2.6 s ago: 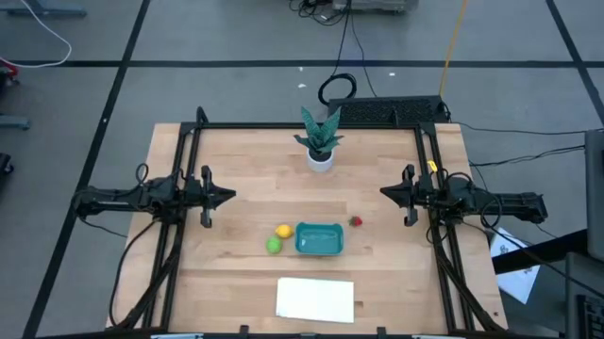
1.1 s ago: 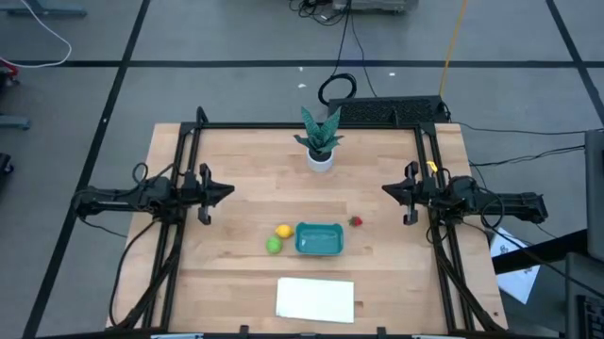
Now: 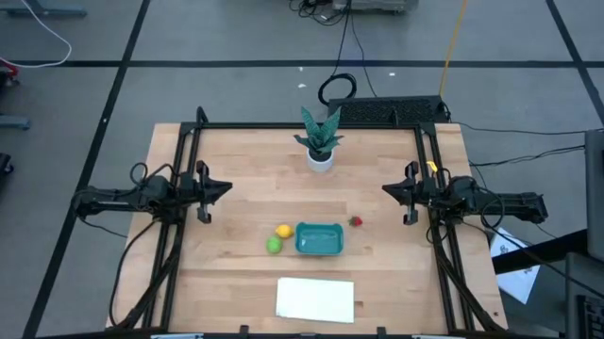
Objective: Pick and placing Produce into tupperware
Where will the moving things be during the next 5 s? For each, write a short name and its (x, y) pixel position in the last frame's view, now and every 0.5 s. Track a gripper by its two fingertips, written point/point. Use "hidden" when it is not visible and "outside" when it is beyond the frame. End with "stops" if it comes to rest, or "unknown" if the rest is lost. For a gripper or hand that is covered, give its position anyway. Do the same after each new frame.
robot's left gripper: (232, 184)/(232, 186) (232, 185)/(232, 187) (229, 184)/(229, 184) (233, 181)/(233, 181) (249, 181)/(249, 182) (257, 171)/(257, 173) (271, 175)/(272, 176) (275, 184)/(275, 186) (277, 185)/(278, 187) (283, 200)/(283, 201) (283, 195)/(283, 197)

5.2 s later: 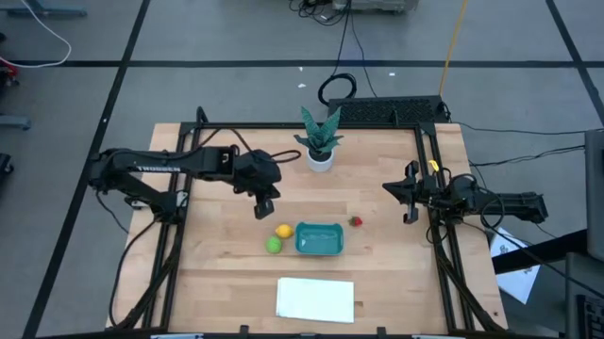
robot's left gripper: (281, 194)/(281, 195) (279, 207)/(279, 209) (283, 215)/(283, 217) (285, 215)/(285, 216) (286, 210)/(286, 212) (290, 210)/(290, 212) (290, 213)/(291, 219) (286, 215)/(287, 231) (285, 216)/(285, 233) stops

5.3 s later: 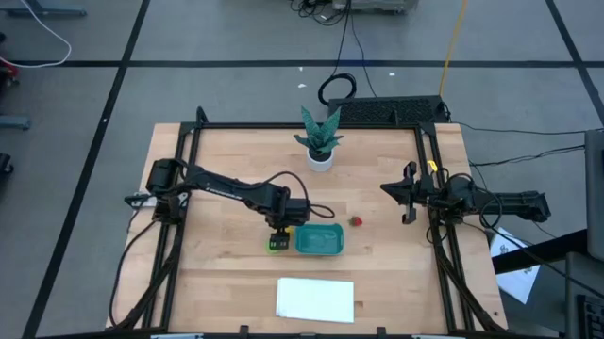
yellow lemon: (284, 231) (284, 231) (284, 231) (285, 230) (285, 229) (285, 221) (281, 205) (277, 194) (284, 193) (299, 199) (314, 204)
robot's left gripper: (286, 220)/(286, 237) (287, 222)/(286, 238) (287, 222)/(286, 238) (287, 224)/(286, 236) (285, 222)/(283, 234) (286, 216)/(284, 228) (280, 201)/(280, 214) (276, 188)/(276, 200) (282, 188)/(282, 200) (295, 200)/(294, 211) (315, 201)/(312, 212)

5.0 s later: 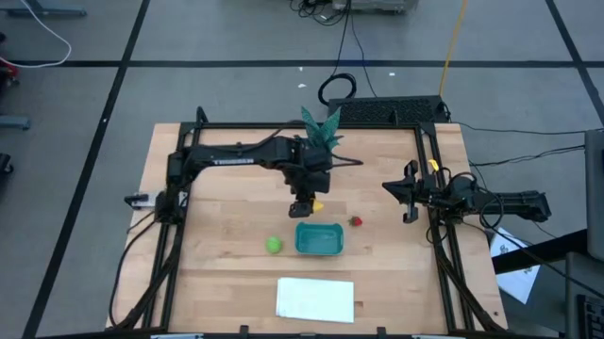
yellow lemon: (314, 204) (319, 212) (319, 223) (318, 231) (321, 234) (318, 237) (315, 237) stops
robot's left gripper: (315, 201)/(312, 212) (318, 209)/(314, 219) (323, 219)/(317, 229) (319, 228)/(313, 238) (326, 230)/(321, 240) (320, 234)/(315, 244) (317, 232)/(312, 242) stops

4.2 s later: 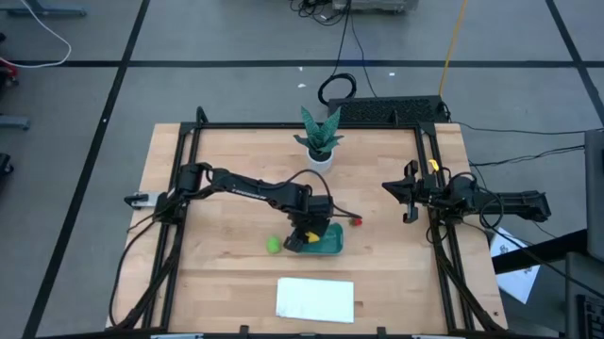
robot's left gripper: (313, 232)/(308, 242) (314, 232)/(308, 242) (314, 232)/(308, 242) (316, 230)/(308, 243) (319, 226)/(313, 238) (311, 224)/(311, 224) (304, 198)/(304, 198) (290, 186)/(290, 186) (272, 181)/(272, 181) (258, 179)/(258, 179) (243, 177)/(243, 177)

